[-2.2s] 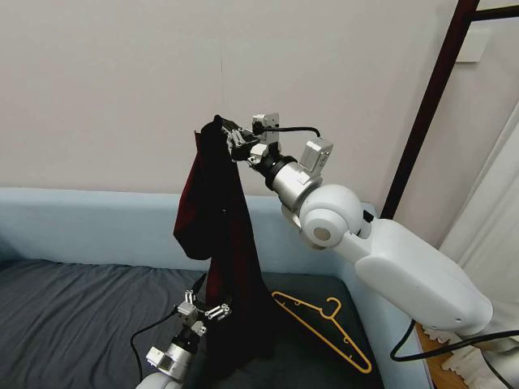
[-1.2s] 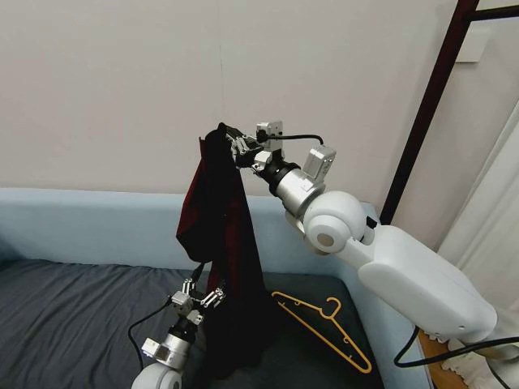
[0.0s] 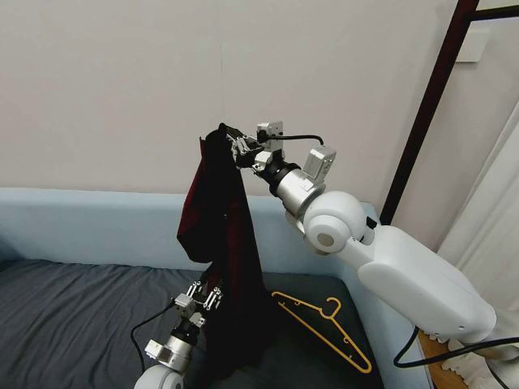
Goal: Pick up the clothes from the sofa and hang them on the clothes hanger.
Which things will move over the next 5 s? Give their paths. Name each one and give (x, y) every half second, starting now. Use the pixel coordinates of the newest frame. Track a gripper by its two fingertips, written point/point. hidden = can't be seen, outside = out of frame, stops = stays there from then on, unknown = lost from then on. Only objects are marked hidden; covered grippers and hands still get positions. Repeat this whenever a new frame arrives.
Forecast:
dark red shirt: (231, 259) (230, 259) (224, 254) (213, 244) (213, 261) (222, 311) (216, 320) (208, 332) stops
robot's left gripper: (212, 267)/(223, 270) (215, 269)/(215, 269) (177, 209)/(177, 209) (124, 128)/(124, 128) (158, 192)/(159, 192) (158, 254)/(158, 254) (158, 255)/(158, 255) (163, 261)/(163, 261) (164, 257)/(164, 257) stops
robot's right gripper: (224, 128)/(223, 128) (226, 130)/(226, 130) (264, 136)/(264, 136) (269, 113)/(269, 113) (275, 193)/(275, 193) (280, 247)/(280, 247) (290, 273)/(284, 274) (341, 306)/(321, 309) (349, 313)/(325, 317) (352, 322)/(333, 327) (351, 327)/(339, 331)

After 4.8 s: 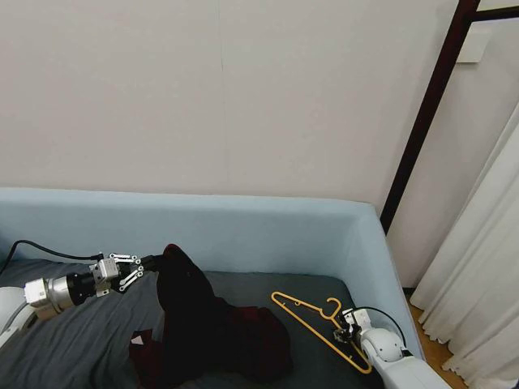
yellow clothes hanger: (322, 328) (324, 329) (314, 295) (286, 294) (265, 290) (247, 284) (234, 283) (229, 289) (225, 295) (225, 286) (226, 273)
robot's left gripper: (164, 257)/(164, 257) (164, 255)/(164, 256) (164, 255)/(165, 255) (164, 254)/(164, 254) (169, 257)/(169, 257) (190, 273)/(190, 273) (204, 296)/(204, 296) (199, 283)/(199, 284) (201, 289)/(201, 289) (209, 308)/(209, 308) (210, 315)/(210, 316)
robot's right gripper: (353, 325)/(336, 330) (347, 329)/(342, 331) (334, 297)/(333, 298) (310, 292)/(309, 293) (295, 284)/(294, 285) (274, 278)/(273, 279) (260, 273)/(259, 274) (263, 280)/(262, 281) (252, 281)/(251, 282) (227, 282)/(226, 283) (240, 266)/(239, 267)

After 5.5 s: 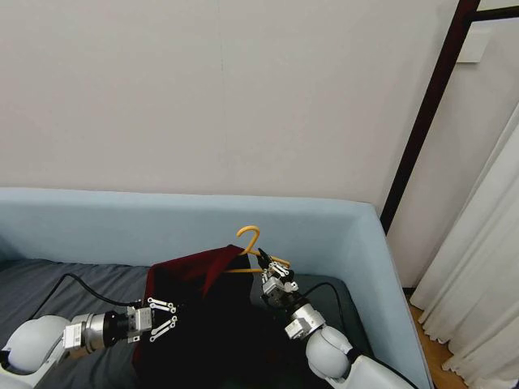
dark red shirt: (209, 323) (211, 317) (216, 312) (223, 309) (230, 306) (224, 314) (218, 322) (212, 329) (206, 334) (200, 339) (193, 339)
yellow clothes hanger: (226, 261) (239, 254) (248, 249) (256, 244) (264, 239) (249, 248) (235, 258) (223, 267) (217, 276) (212, 284) (199, 273)
robot's left gripper: (199, 306)/(199, 307) (190, 287)/(195, 310) (125, 254)/(141, 289) (110, 252)/(129, 284) (112, 255)/(130, 288) (143, 241)/(162, 275) (163, 258)/(178, 292) (175, 282)/(183, 302) (175, 294)/(177, 297) (172, 294)/(173, 296) (163, 290)/(164, 292)
robot's right gripper: (260, 252)/(259, 253) (272, 251)/(271, 252) (286, 241)/(285, 242) (294, 243)/(293, 244) (296, 235)/(295, 236) (278, 232)/(277, 233) (256, 237)/(256, 238) (243, 242)/(242, 243) (238, 249)/(237, 250) (232, 267)/(231, 268) (238, 255)/(228, 271)

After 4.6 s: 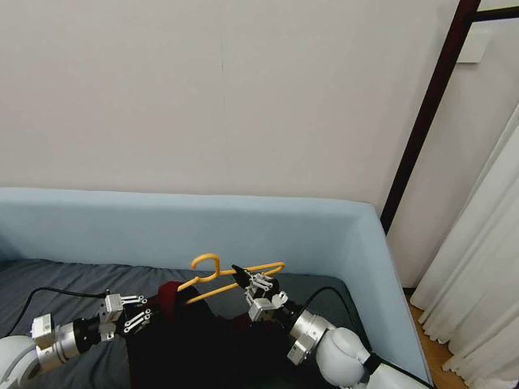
dark red shirt: (199, 340) (190, 338) (181, 334) (179, 332) (182, 331) (183, 331) (186, 326) (190, 317) (194, 309) (195, 300) (196, 292)
yellow clothes hanger: (211, 286) (194, 271) (176, 259) (178, 253) (182, 250) (184, 249) (184, 250) (184, 250) (182, 251) (178, 256) (174, 260)
robot's left gripper: (172, 294)/(172, 297) (157, 286)/(158, 288) (140, 276)/(140, 278) (143, 270)/(144, 272) (148, 267)/(149, 270) (148, 267)/(149, 270) (149, 269)/(150, 272) (148, 265)/(149, 267) (150, 276)/(151, 279) (150, 284)/(151, 287) (138, 273)/(139, 275)
robot's right gripper: (231, 273)/(229, 276) (244, 249)/(231, 267) (267, 277)/(240, 294) (252, 311)/(236, 337) (232, 313)/(219, 338) (228, 318)/(223, 327) (232, 319)/(232, 319) (263, 281)/(263, 281) (283, 227)/(283, 227) (284, 203)/(284, 203) (287, 182)/(287, 182)

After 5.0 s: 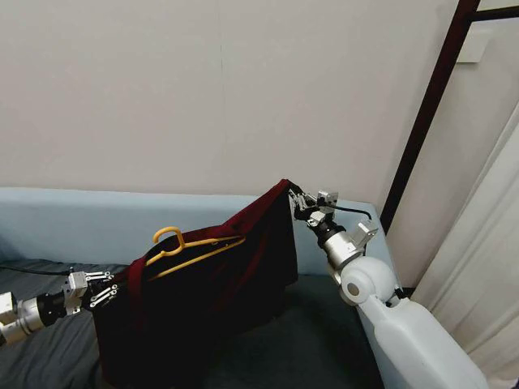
dark red shirt: (196, 292) (196, 289) (202, 289) (200, 286) (189, 306) (188, 298) (187, 298) (193, 303) stops
yellow clothes hanger: (174, 260) (170, 258) (174, 256) (172, 259) (175, 251) (180, 241) (180, 242) (187, 249) (188, 254) stops
robot's left gripper: (138, 273)/(139, 275) (136, 271)/(137, 273) (139, 269)/(140, 271) (139, 272)/(139, 274) (142, 265)/(143, 268) (146, 255)/(147, 257) (147, 258)/(148, 261) (153, 264)/(154, 266) (155, 268)/(156, 271) stops
robot's right gripper: (287, 182)/(287, 182) (285, 176)/(285, 176) (304, 186)/(304, 186) (287, 161)/(286, 161) (238, 259)/(238, 259) (246, 293)/(239, 298) (245, 249)/(224, 254) (261, 241)/(239, 243) (247, 228)/(234, 232) (244, 237)/(242, 237) (247, 241)/(238, 247)

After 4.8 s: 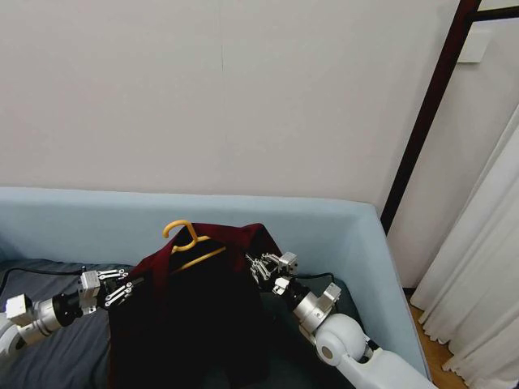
robot's right gripper: (246, 244)/(242, 246) (254, 244)/(235, 258) (263, 252)/(235, 268) (254, 249)/(230, 261) (242, 247)/(227, 255) (238, 245)/(234, 247) (240, 216)/(240, 217) (217, 234)/(217, 234) (204, 267)/(204, 267) (200, 289)/(200, 289) (201, 298)/(201, 299)

